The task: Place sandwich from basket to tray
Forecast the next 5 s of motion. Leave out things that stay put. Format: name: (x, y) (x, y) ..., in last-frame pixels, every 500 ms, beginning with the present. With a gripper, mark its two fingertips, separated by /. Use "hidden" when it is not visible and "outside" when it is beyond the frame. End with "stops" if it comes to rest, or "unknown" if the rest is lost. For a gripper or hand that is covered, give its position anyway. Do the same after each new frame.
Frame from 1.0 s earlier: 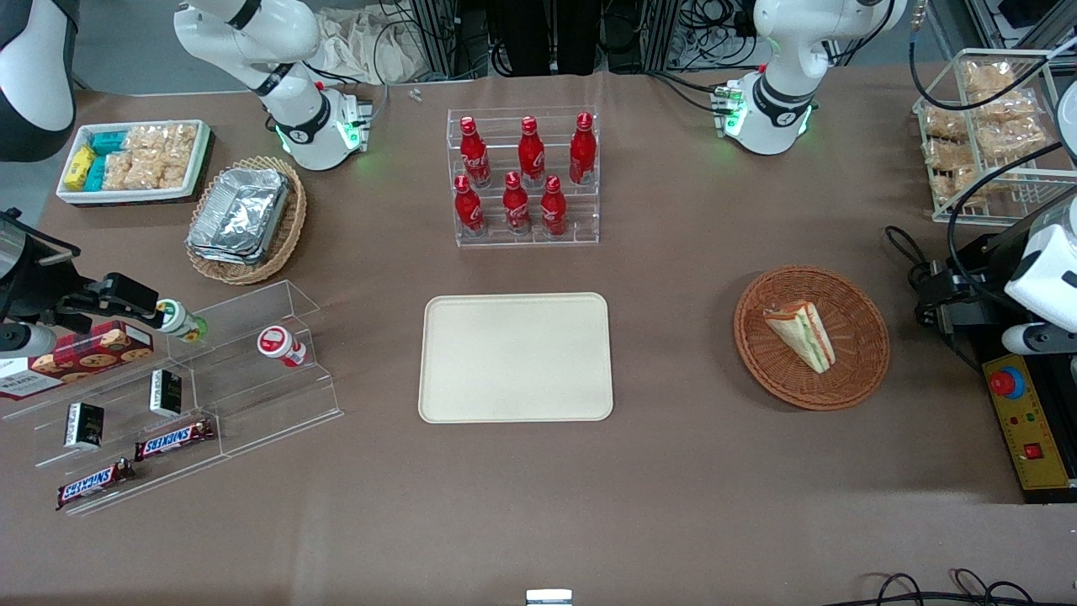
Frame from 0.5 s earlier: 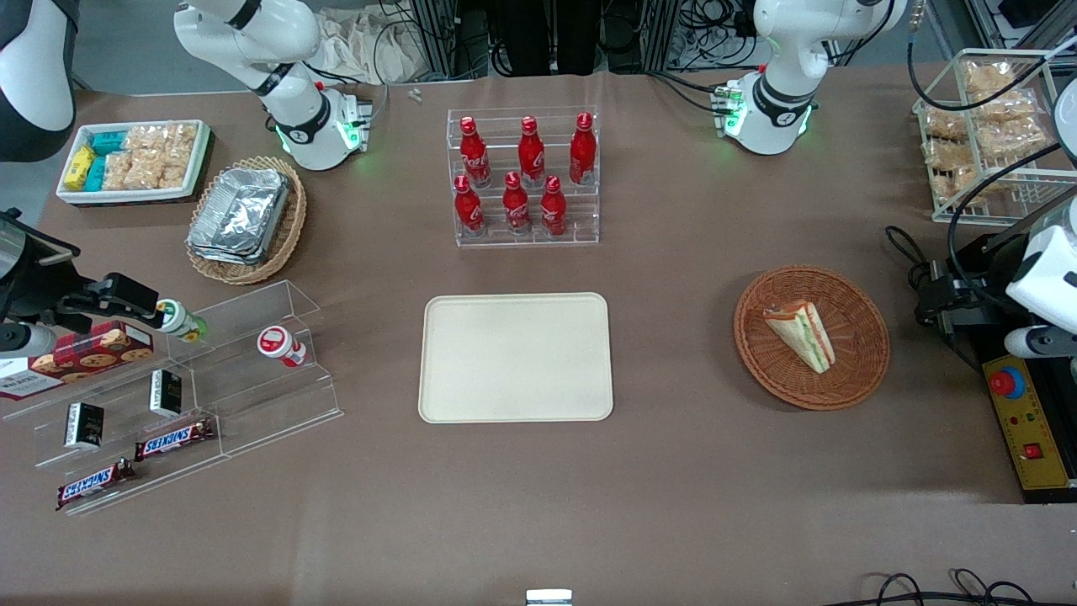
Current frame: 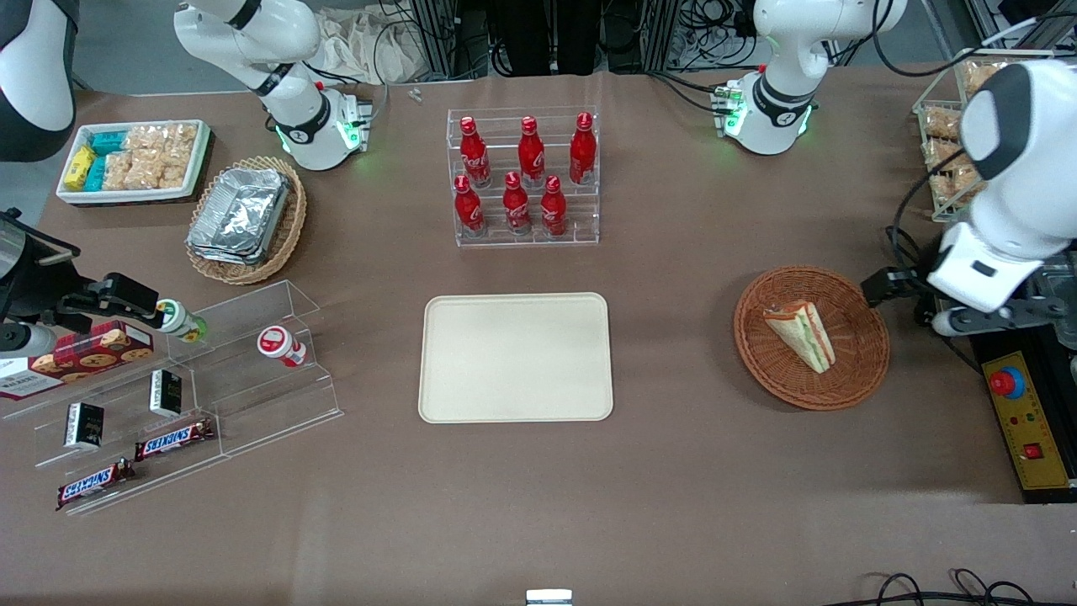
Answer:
wrapped triangular sandwich: (803, 333) (803, 333) (803, 333) (803, 333) (807, 332) (839, 320) (870, 308) (819, 310) (697, 320) (632, 341) (593, 354)
gripper: (868, 303)/(929, 294) (801, 307)/(848, 288) (785, 318)/(826, 297) (777, 333)/(814, 311) (787, 336)/(811, 319) (816, 322)/(824, 316) (866, 303)/(873, 298) (813, 298)/(822, 294) (687, 298)/(696, 297) (612, 325)/(620, 325) (583, 344)/(590, 345)

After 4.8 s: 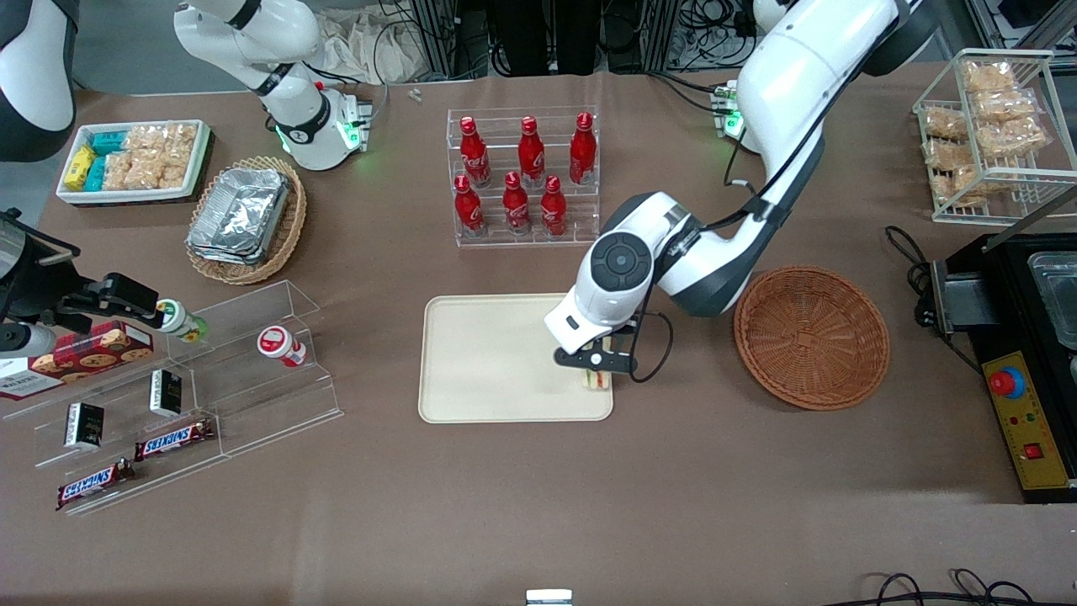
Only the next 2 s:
gripper: (588, 334)/(595, 335) (581, 347)/(588, 348) (558, 346)/(592, 348) (622, 335)/(676, 335) (763, 312)/(827, 312)

